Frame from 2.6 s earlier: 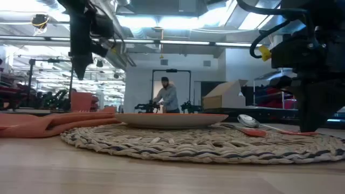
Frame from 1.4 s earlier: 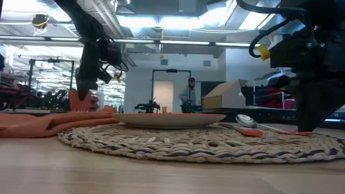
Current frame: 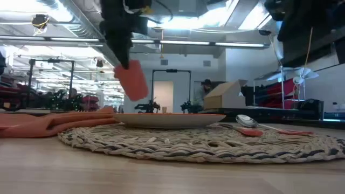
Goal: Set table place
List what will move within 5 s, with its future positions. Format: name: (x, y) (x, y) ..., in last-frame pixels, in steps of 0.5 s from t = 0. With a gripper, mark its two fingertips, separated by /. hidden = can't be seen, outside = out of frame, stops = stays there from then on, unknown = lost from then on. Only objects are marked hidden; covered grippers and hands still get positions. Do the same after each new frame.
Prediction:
orange cup: (132, 80) (167, 79) (167, 89) (165, 97) (164, 105) stops
left gripper: (126, 69)/(127, 68) (162, 69)/(163, 68) (164, 80)/(165, 79) (163, 88)/(164, 87) (162, 96)/(163, 95) (160, 95)/(161, 95) (160, 95)/(161, 95) (167, 72)/(168, 73) (176, 31)/(177, 33) (179, 16)/(180, 17) (178, 17)/(180, 18)
right gripper: (284, 65)/(282, 61) (275, 53)/(273, 51) (270, 58)/(267, 56) (270, 58)/(268, 56) (271, 58)/(268, 56) (272, 58)/(269, 56) (272, 59)/(270, 57) (272, 58)/(269, 56) (255, 45)/(252, 43) (247, 39)/(245, 37) (245, 38)/(243, 36)

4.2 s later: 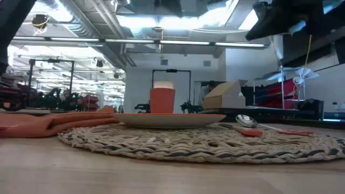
orange cup: (162, 104) (162, 104) (162, 104) (162, 104) (162, 104) (162, 104) (162, 104) (162, 104) (167, 103) (173, 102) (179, 100)
left gripper: (180, 15)/(181, 17) (179, 16)/(180, 18) (178, 18)/(180, 19) (163, 20)/(166, 21) (148, 31)/(151, 29) (120, 49)/(122, 47) (95, 66)/(97, 65) (89, 70)/(92, 70) (88, 75)/(91, 74) (85, 80)/(89, 79) (83, 85)/(87, 84)
right gripper: (248, 40)/(246, 38) (246, 39)/(244, 36) (245, 37)/(243, 35) (243, 36)/(241, 33) (236, 40)/(233, 37) (220, 49)/(217, 46) (201, 54)/(197, 52) (184, 74)/(178, 71) (183, 83)/(178, 81) (187, 88)/(183, 86) (190, 94)/(187, 92)

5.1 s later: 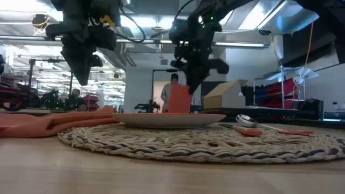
orange cup: (180, 100) (202, 101) (224, 101) (237, 106) stops
left gripper: (82, 86)/(86, 85) (83, 78)/(87, 77) (84, 70)/(87, 68) (85, 70)/(88, 68) (85, 70)/(88, 68) (85, 70)/(88, 68) (85, 70)/(88, 68) (95, 55)/(103, 51) (103, 38)/(122, 24) (100, 43)/(124, 22) (97, 47)/(123, 27)
right gripper: (191, 95)/(188, 93) (213, 93)/(210, 91) (234, 91)/(232, 89) (250, 97)/(247, 95) (252, 96)/(249, 94) (255, 96)/(247, 93) (257, 95)/(245, 93) (258, 79)/(248, 81) (260, 57)/(254, 59) (254, 42)/(251, 41) (251, 44)/(247, 41)

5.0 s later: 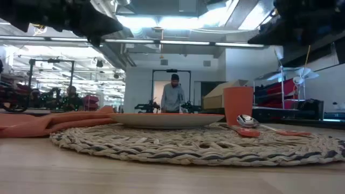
left gripper: (97, 47)/(123, 27) (83, 53)/(110, 33) (65, 56)/(90, 32) (87, 58)/(88, 56) (91, 71)/(93, 68) (93, 65)/(94, 62) (92, 59)/(94, 56) (91, 57)/(93, 54) (90, 55)/(92, 52) (89, 53)/(91, 50) (94, 57)/(95, 53)
right gripper: (251, 44)/(247, 41) (254, 53)/(252, 51) (281, 65)/(261, 44) (263, 58)/(260, 56) (260, 97)/(258, 95) (255, 80)/(253, 78) (260, 55)/(257, 53) (263, 55)/(261, 52) (265, 59)/(263, 57) (267, 64)/(265, 62) (264, 67)/(262, 65)

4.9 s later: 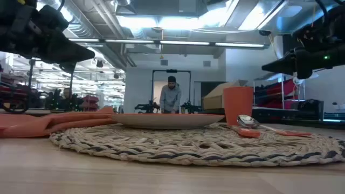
left gripper: (94, 57)/(95, 53) (95, 57)/(96, 54) (92, 47)/(93, 43) (95, 40)/(96, 36) (91, 39)/(92, 35) (88, 45)/(89, 41) (93, 51)/(94, 49) stops
right gripper: (264, 70)/(261, 67) (267, 61)/(265, 58) (266, 61)/(265, 58) (265, 63)/(263, 60) (265, 63)/(264, 60) (264, 64)/(263, 62) (263, 71)/(261, 68) stops

